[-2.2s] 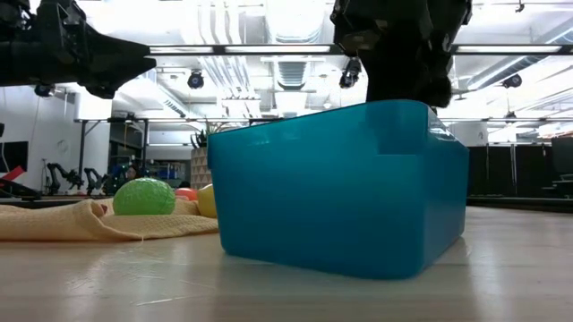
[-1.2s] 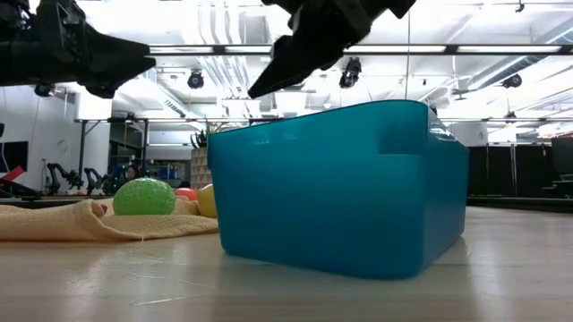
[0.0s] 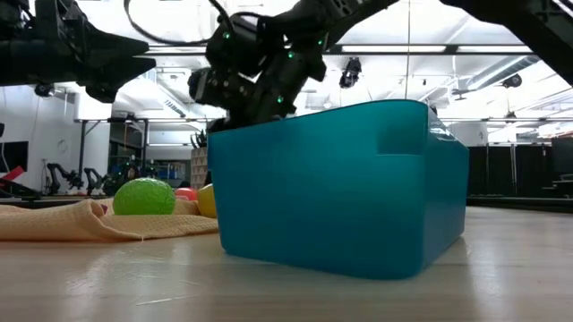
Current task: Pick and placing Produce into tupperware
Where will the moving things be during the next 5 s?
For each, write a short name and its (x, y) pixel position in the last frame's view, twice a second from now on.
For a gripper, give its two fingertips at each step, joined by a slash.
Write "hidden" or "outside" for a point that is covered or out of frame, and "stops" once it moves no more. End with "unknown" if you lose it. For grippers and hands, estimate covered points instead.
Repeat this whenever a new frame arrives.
yellow lemon: (216, 201) (216, 201) (216, 201) (211, 184) (226, 132) (275, 86) (310, 76) (312, 101) (315, 133) hidden hidden
robot's right gripper: (226, 198)/(207, 189) (227, 204)/(209, 196) (224, 207)/(212, 203) (223, 205)/(212, 201) (225, 131)/(213, 131) (290, 80)/(273, 91) (324, 72)/(302, 89) (316, 93)/(295, 111) (329, 138)/(309, 153) (345, 156)/(323, 170) (346, 155)/(322, 172)

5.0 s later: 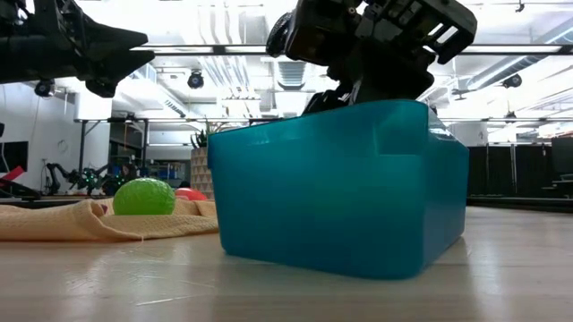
robot's right gripper: (346, 155)/(322, 172) (308, 114)/(287, 134) (247, 79)/(238, 93) (198, 75)/(206, 86) (173, 148)/(184, 153) (166, 189)/(178, 191) (173, 192)/(184, 193) (171, 192)/(184, 194) (173, 205)/(186, 206) (176, 206)/(184, 206) (179, 202)/(180, 202)

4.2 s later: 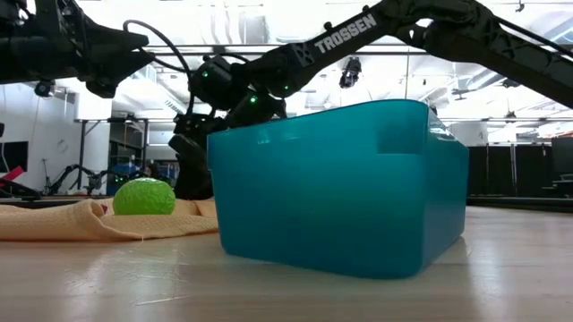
robot's right gripper: (173, 206)/(186, 206) (179, 206)/(182, 206) (179, 187)/(180, 187) (216, 147)/(217, 148) (282, 104)/(282, 105) (325, 103)/(324, 104) (344, 127)/(343, 128) (340, 159)/(338, 160) (341, 156)/(335, 163) (293, 96)/(294, 99) (264, 6)/(267, 12)

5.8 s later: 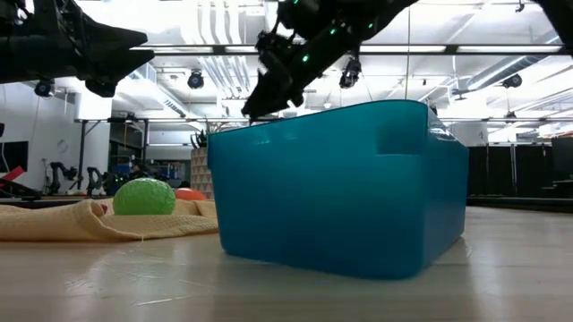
robot's right gripper: (242, 114)/(249, 117) (233, 171)/(242, 171) (237, 195)/(246, 194) (238, 195)/(246, 195) (242, 198)/(245, 198) (245, 199)/(245, 199) (240, 199)/(245, 199) (236, 197)/(243, 197) (239, 197)/(241, 197) (241, 197)/(241, 197) (254, 149)/(254, 149)

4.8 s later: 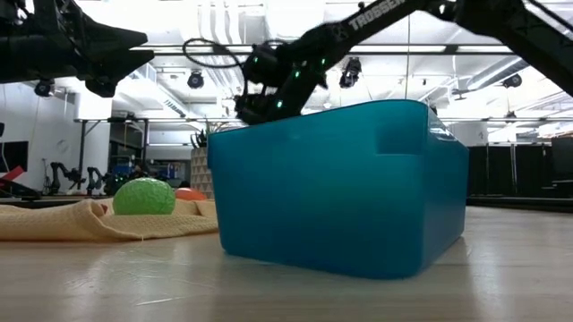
red strawberry: hidden (262, 95) (325, 97) hidden hidden hidden hidden hidden hidden hidden hidden
robot's left gripper: (152, 57)/(147, 45) (152, 57)/(147, 45) (152, 57)/(147, 46) (152, 56)/(147, 45) (152, 56)/(147, 45) (151, 56)/(147, 45) (152, 57)/(148, 47) (152, 58)/(149, 49) (154, 63)/(151, 54) stops
robot's right gripper: (243, 172)/(243, 172) (279, 94)/(279, 94) (357, 70)/(357, 70) (375, 128)/(375, 128) (368, 132)/(368, 134) (300, 50)/(306, 57) outside (371, 30)/(369, 33) (409, 16)/(405, 21) (446, 25)/(441, 30) (456, 52)/(451, 56)

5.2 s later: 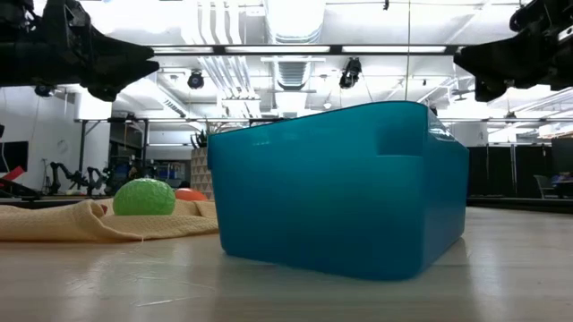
robot's left gripper: (156, 68)/(153, 60) (155, 51)/(152, 41) (151, 41)/(154, 31) (166, 12)/(174, 0) (181, 55)/(178, 58) (183, 123)/(173, 136) (191, 166)/(171, 184) (200, 177)/(177, 196) (208, 180)/(182, 196) (205, 184)/(178, 201) (199, 190)/(180, 200)
robot's right gripper: (457, 56)/(453, 60) (455, 56)/(451, 59) (455, 57)/(451, 60) (453, 61)/(449, 64) (453, 61)/(449, 64) (453, 60)/(449, 64) (453, 63)/(449, 67) (453, 63)/(449, 67) (453, 69)/(449, 72) stops

